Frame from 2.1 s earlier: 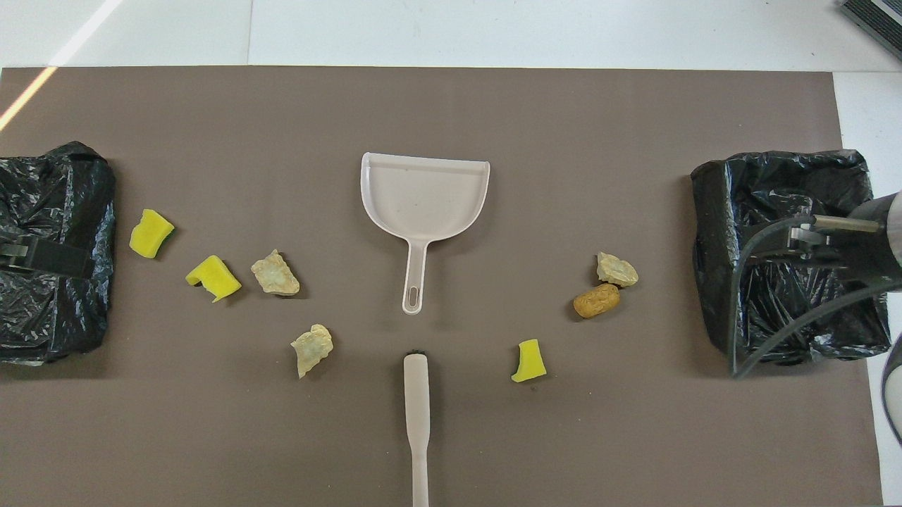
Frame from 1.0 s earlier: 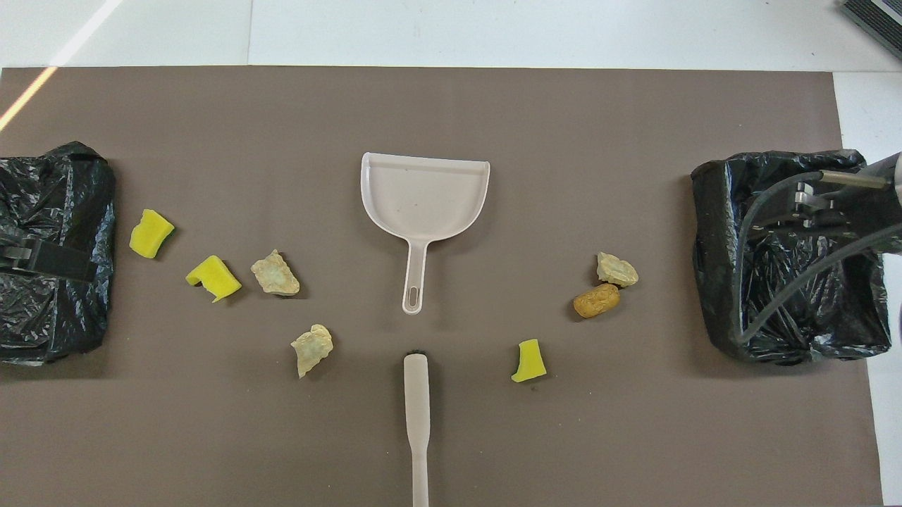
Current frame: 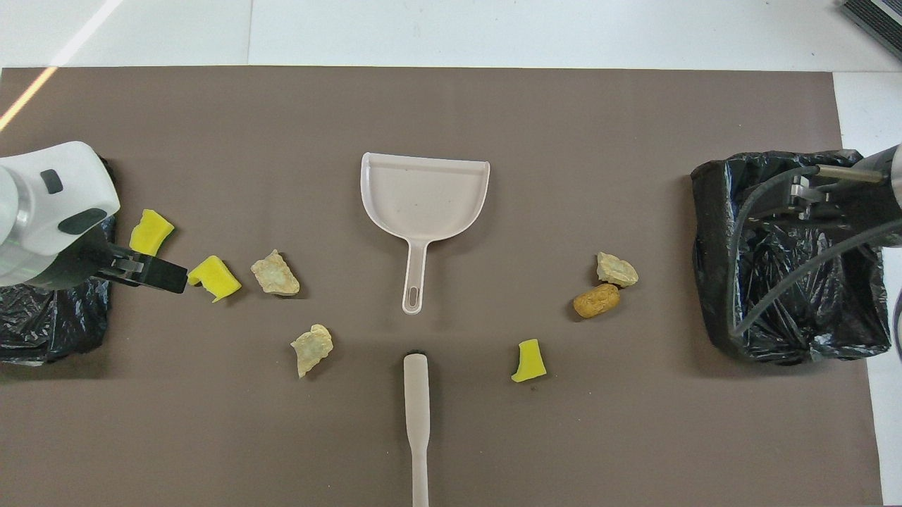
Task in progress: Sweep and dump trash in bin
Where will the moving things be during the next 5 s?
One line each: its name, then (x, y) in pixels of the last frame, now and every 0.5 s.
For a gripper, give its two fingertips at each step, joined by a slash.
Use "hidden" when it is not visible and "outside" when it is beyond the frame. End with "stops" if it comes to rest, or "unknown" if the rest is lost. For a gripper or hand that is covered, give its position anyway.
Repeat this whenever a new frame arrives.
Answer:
beige hand brush: (417, 437) (417, 437) (417, 437) (417, 437) (417, 437) (417, 437) (417, 437) (417, 437) (414, 436) (388, 420) (313, 371)
robot's left gripper: (178, 282)/(107, 266) (262, 305)/(196, 294) (346, 358)/(284, 348) (418, 420)/(363, 410) (446, 477)/(393, 463) (442, 480)/(394, 471) (440, 479)/(396, 471) (435, 478)/(400, 472) (422, 476)/(407, 474) (397, 460)/(381, 461) (329, 407)/(311, 409)
robot's right gripper: (834, 234)/(748, 219) (806, 226)/(725, 211) (726, 226)/(650, 220) (617, 219)/(546, 214) (502, 220)/(440, 218) (447, 246)/(390, 246) (434, 271)/(393, 274) (426, 279)/(406, 281) (426, 274)/(408, 276) (442, 283)/(424, 286) (458, 285)/(426, 293)

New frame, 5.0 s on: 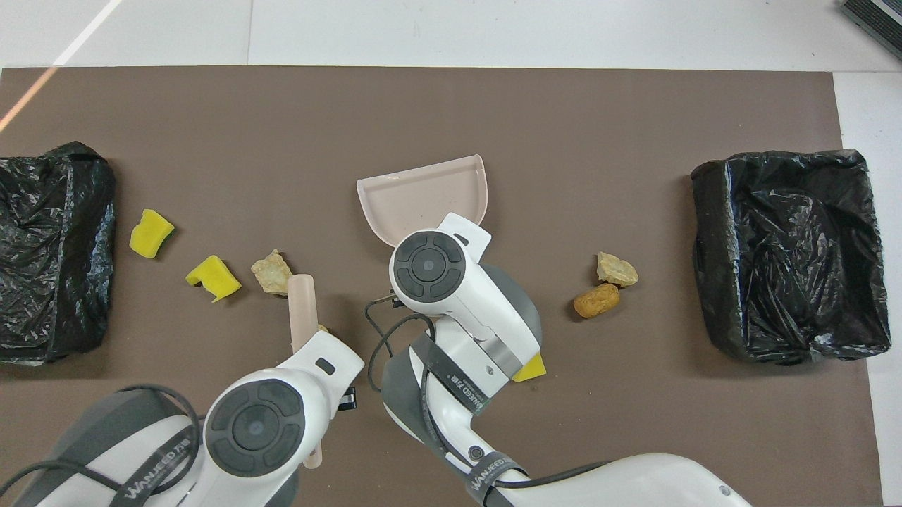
beige dustpan: (427, 217) (426, 217) (429, 206) (428, 229) (423, 266) (422, 287) (427, 303) (432, 311) stops
beige hand brush: (306, 366) (244, 334) (160, 295) (116, 261) (113, 246) (163, 255) (227, 266) (187, 260) (183, 284) (251, 314) (327, 333)
yellow-green sponge piece: (151, 232) (151, 232) (151, 232) (151, 232) (149, 235) (188, 246) (252, 262) (259, 262) (255, 262) (291, 266) (358, 277)
jagged yellow sponge piece: (214, 277) (214, 277) (214, 277) (214, 277) (214, 277) (226, 284) (263, 300) (276, 308) (275, 308) (306, 312) (369, 323)
tan angular scrap: (275, 273) (275, 273) (275, 273) (275, 273) (275, 273) (275, 273) (291, 276) (297, 278) (296, 279) (324, 282) (386, 294)
robot's left gripper: (322, 401)/(305, 403) (257, 367)/(240, 369) (158, 327)/(140, 326) (111, 291)/(94, 289) (102, 262)/(86, 260) (156, 276)/(141, 272) (224, 299)/(210, 294) (176, 285)/(160, 282) (168, 321)/(152, 320) (249, 343)/(234, 342) (349, 364)/(335, 362)
robot's right gripper: (458, 286)/(424, 295) (453, 289)/(427, 295) (455, 281)/(437, 285) (488, 297)/(472, 307) (499, 308)/(489, 324) (507, 307)/(502, 324) (508, 305)/(506, 324) (515, 298)/(517, 316) stops

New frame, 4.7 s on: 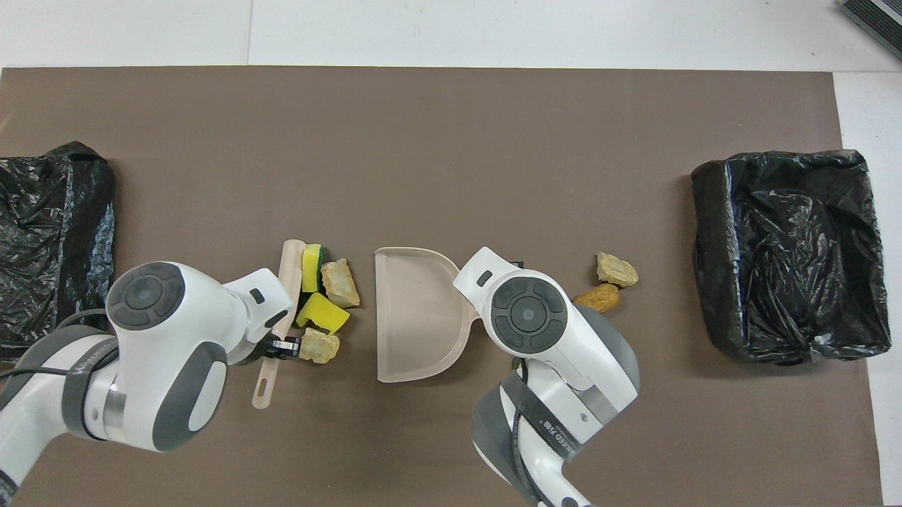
beige dustpan: (433, 313) (431, 313) (429, 313) (428, 314) (428, 314) (428, 314) (428, 314) (437, 303) (446, 290) (452, 279) (483, 257)
beige hand brush: (280, 321) (350, 340) (354, 358) (313, 392) (326, 404) (379, 392) (361, 374) (317, 350) (271, 325) (238, 307) (241, 310)
yellow-green sponge piece: (311, 268) (381, 282) (408, 294) (399, 297) (399, 297) (412, 290) (413, 290) (421, 278) (430, 265) (437, 253) (465, 231)
jagged yellow sponge piece: (323, 314) (391, 328) (423, 337) (420, 339) (420, 339) (433, 338) (433, 338) (439, 328) (446, 317) (451, 307) (479, 288)
tan angular scrap: (340, 283) (408, 299) (440, 308) (437, 308) (437, 308) (444, 307) (444, 307) (452, 297) (461, 286) (468, 276) (497, 256)
pale dumpling-shaped scrap: (318, 345) hidden hidden hidden (343, 336) (394, 320) (392, 316) (399, 303) (406, 290) (411, 279) (438, 257)
robot's left gripper: (281, 349)/(266, 348) (374, 376)/(360, 373) (376, 387)/(360, 388) (314, 424)/(297, 431) (346, 430)/(331, 435) (398, 420)/(383, 423) (379, 402)/(365, 405) (324, 366)/(310, 370) (250, 338)/(234, 340) stops
robot's right gripper: (514, 296)/(516, 314) (513, 296)/(514, 314) (511, 297)/(513, 315) (511, 297)/(512, 315) (511, 297)/(512, 315) (510, 296)/(512, 314) (511, 296)/(512, 314) (513, 295)/(515, 313) (527, 285)/(527, 303) (542, 272)/(541, 291) (573, 252)/(572, 272)

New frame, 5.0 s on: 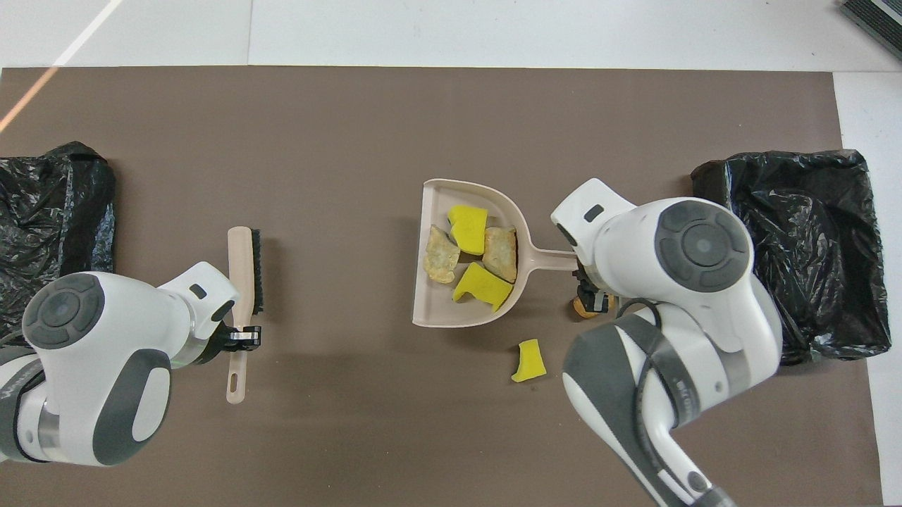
beige dustpan: (486, 255) (586, 243) (718, 248) (813, 255) (880, 259) (884, 262) (888, 269) (897, 267) (895, 242) (806, 200) (665, 167)
beige hand brush: (241, 310) (248, 314) (317, 353) (358, 386) (387, 408) (394, 408) stops
yellow-green sponge piece: (468, 228) (564, 215) (690, 219) (788, 225) (853, 230) (816, 233) (801, 233) (809, 236) (810, 237) (810, 237) hidden
jagged yellow sponge piece: (482, 286) (581, 278) (709, 283) (808, 288) (877, 290) (850, 302) (822, 312) (824, 313) (826, 313) hidden hidden
tan angular scrap: (500, 254) (598, 244) (725, 248) (825, 251) (892, 253) (848, 259) (823, 267) (831, 272) hidden (832, 276) hidden
pale dumpling-shaped scrap: (441, 255) (536, 246) (665, 255) (762, 262) (828, 269) (808, 274) (797, 276) (800, 276) (801, 276) (801, 276) hidden
robot's left gripper: (248, 341)/(233, 342) (251, 344)/(236, 345) (334, 389)/(319, 389) (391, 434)/(376, 435) (396, 437)/(381, 438) (405, 426)/(362, 432) (352, 359)/(299, 366) (285, 305)/(233, 314) (229, 261)/(175, 262) (177, 254)/(113, 255) (133, 252)/(59, 253)
robot's right gripper: (581, 250)/(580, 270) (690, 242)/(689, 263) (839, 252)/(838, 274) outside outside outside outside outside outside outside (734, 237)/(715, 250)

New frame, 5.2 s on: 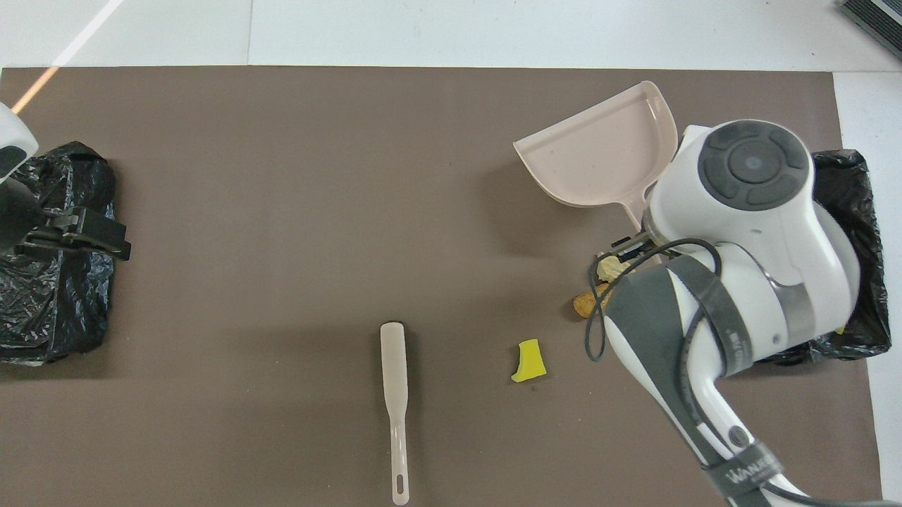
beige dustpan: (610, 158) (520, 175) (432, 179) (382, 213) (388, 212) stops
robot's left gripper: (121, 250)/(47, 253) (119, 250)/(45, 253) (119, 222)/(43, 224) (110, 223)/(27, 220) (108, 223)/(25, 221) (106, 223)/(23, 221) (108, 223)/(26, 221) (109, 226)/(27, 218) (109, 227)/(27, 218) (134, 222)/(57, 212) (180, 194)/(108, 181)
robot's right gripper: (662, 235)/(642, 244) (545, 248)/(525, 252) (439, 247)/(421, 247) (388, 287)/(369, 287) (401, 279)/(383, 281) (420, 263)/(391, 264) (489, 238)/(427, 239) (483, 294)/(418, 293) (438, 400)/(376, 402) (431, 453)/(376, 455) (424, 456)/(395, 457)

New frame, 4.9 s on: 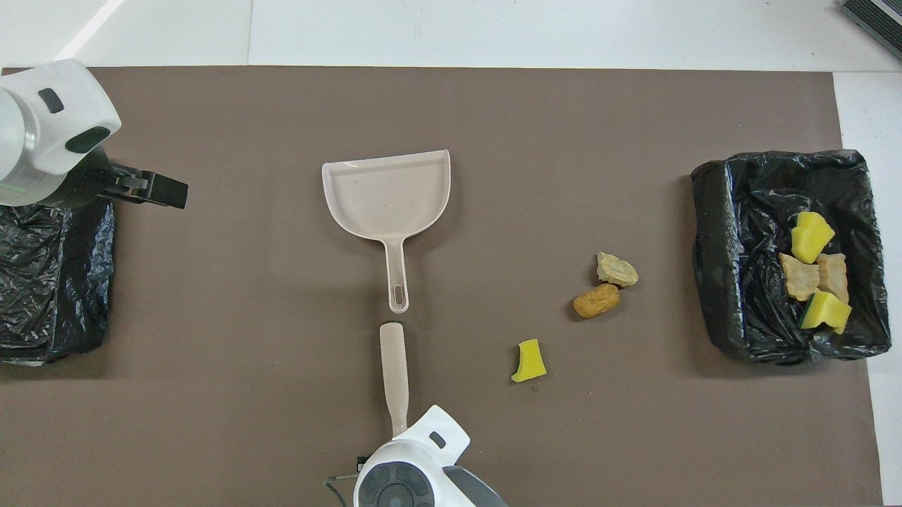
beige dustpan: (389, 211) (389, 211) (389, 211) (389, 211) (389, 211) (389, 211) (391, 211) (395, 211) (394, 207) (372, 184) (317, 159)
beige hand brush: (397, 408) (397, 408) (403, 407) (417, 388) (457, 393) (504, 405) (528, 415) (506, 423) (502, 424) (524, 409) (553, 379)
small yellow sponge piece: (528, 362) (528, 362) (528, 362) (528, 362) (528, 362) (528, 362) (528, 362) (528, 362) (528, 362) (534, 355) (554, 325)
robot's left gripper: (178, 197)/(105, 184) (184, 195)/(112, 183) (197, 197)/(128, 185) (267, 205)/(205, 191) (358, 219)/(302, 212) (418, 255)/(365, 254) (417, 273)/(383, 274) (413, 272)/(385, 273) (407, 273)/(389, 274) (371, 246)/(353, 244) (281, 218)/(263, 212)
robot's right gripper: (426, 456)/(393, 457) (423, 456)/(395, 457) (416, 456)/(400, 457) (416, 437)/(399, 437) (491, 424)/(474, 421) (542, 449)/(526, 442) (495, 481)/(479, 473) (503, 483)/(486, 485) (539, 472)/(525, 481) (567, 448)/(553, 458) (590, 415)/(575, 422)

